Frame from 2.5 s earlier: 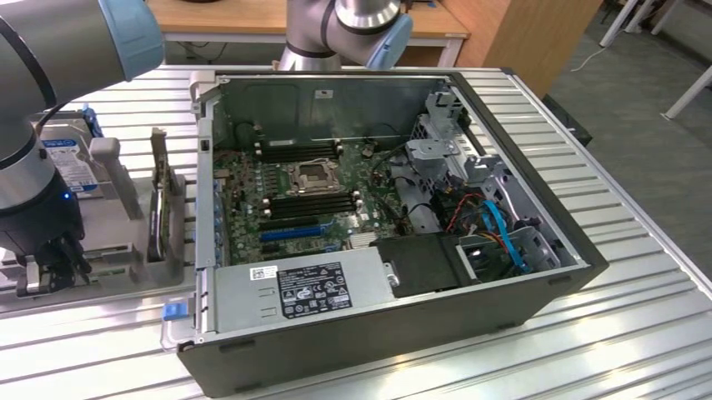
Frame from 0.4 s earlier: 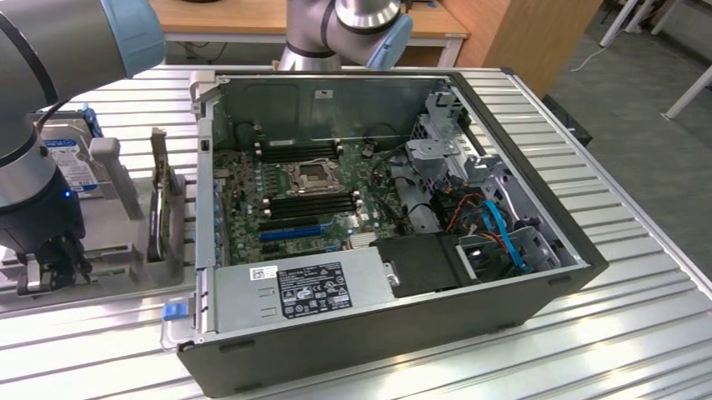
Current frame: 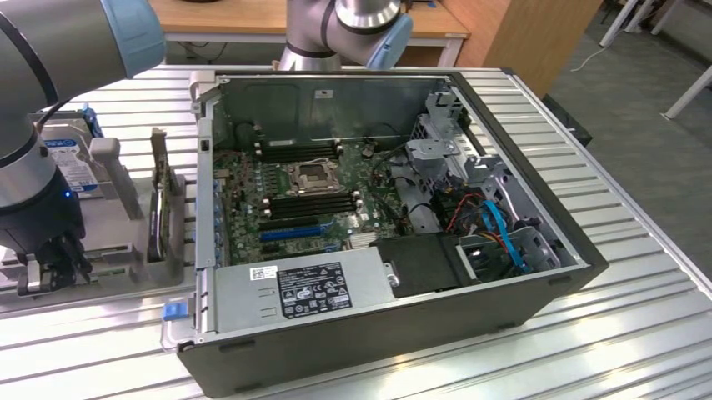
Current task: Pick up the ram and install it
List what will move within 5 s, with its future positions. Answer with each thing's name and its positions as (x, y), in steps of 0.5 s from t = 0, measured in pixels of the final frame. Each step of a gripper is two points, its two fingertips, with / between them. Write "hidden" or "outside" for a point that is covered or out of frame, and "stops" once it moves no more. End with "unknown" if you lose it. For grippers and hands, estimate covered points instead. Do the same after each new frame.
green RAM stick: (63, 281) (63, 281) (63, 281) (63, 282) (63, 282) (63, 282) (63, 282) (61, 280) (57, 277) (54, 272) (51, 268)
black robot gripper: (79, 286)/(90, 274) (79, 286)/(90, 274) (80, 285)/(89, 275) (83, 280)/(86, 277) (83, 280)/(86, 277) (83, 280)/(86, 277) (83, 279)/(85, 276) (81, 276)/(83, 273) (77, 272)/(79, 269) (73, 268)/(75, 265) (69, 264)/(71, 261)

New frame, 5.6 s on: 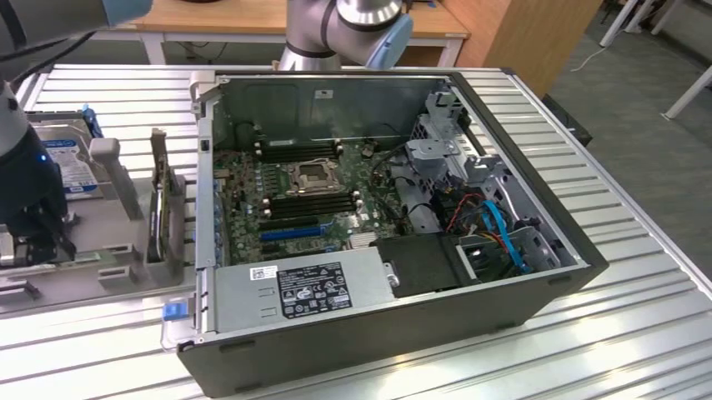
green RAM stick: (47, 263) (42, 256) (37, 249) (33, 241) (28, 234) (24, 229) (19, 223) (14, 218) (10, 211) (7, 206) (3, 200)
black robot gripper: (65, 259)/(67, 256) (58, 252)/(61, 249) (52, 245)/(54, 242) (46, 239)/(48, 235) (41, 232)/(43, 229) (37, 226)/(39, 223) (32, 220)/(34, 217) (27, 214)/(29, 211) (21, 208)/(23, 205) (16, 202)/(18, 198) (10, 196)/(12, 192)

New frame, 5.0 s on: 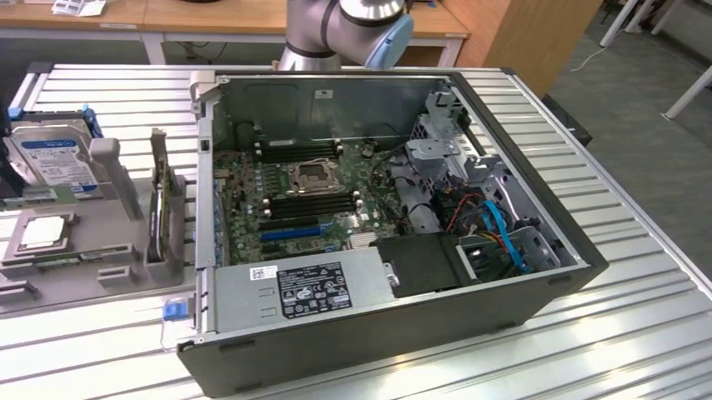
green RAM stick: (3, 200) (2, 195) (0, 190) (0, 183) (0, 177) (0, 172) (0, 168) stops
black robot gripper: (10, 196)/(12, 192) (6, 190)/(8, 187) (2, 184)/(4, 181) (0, 179)/(1, 176) (0, 173)/(0, 170) outside outside outside outside outside outside

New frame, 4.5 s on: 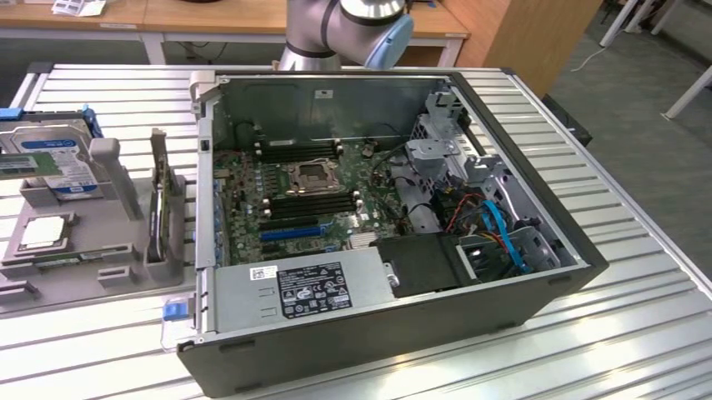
green RAM stick: (0, 167) (4, 166) (8, 166) (11, 166) (21, 165) (31, 164) (41, 163) (53, 163) (65, 162) (77, 162) (91, 161)
black robot gripper: outside outside outside (30, 161)/(32, 157) (38, 161)/(41, 156) (49, 160)/(51, 155) (61, 159)/(63, 155) (73, 159)/(75, 154) (87, 158)/(89, 153) (102, 157)/(104, 153) (118, 156)/(120, 152)

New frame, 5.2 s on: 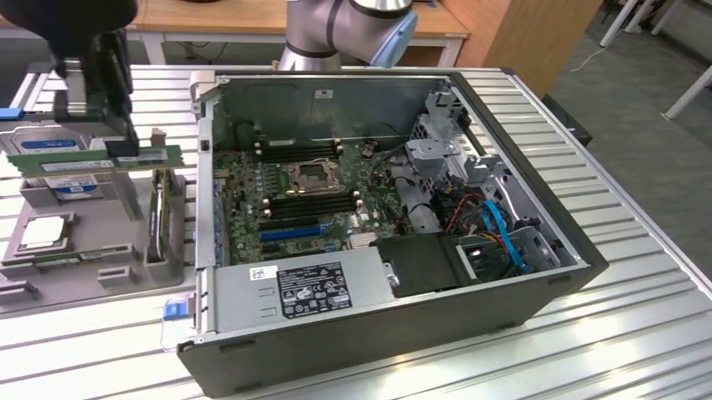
green RAM stick: (98, 160) (114, 159) (129, 158) (142, 158) (156, 157) (168, 156) (181, 155) (195, 154) (209, 153) (223, 153) (233, 152)
black robot gripper: (125, 156)/(127, 151) (140, 155)/(143, 150) (155, 154)/(157, 150) (168, 153)/(170, 149) (182, 152)/(183, 148) (193, 151)/(195, 147) (206, 151)/(208, 146) (220, 150)/(221, 145) (234, 149)/(235, 145) (250, 148)/(251, 144) (259, 148)/(260, 143)

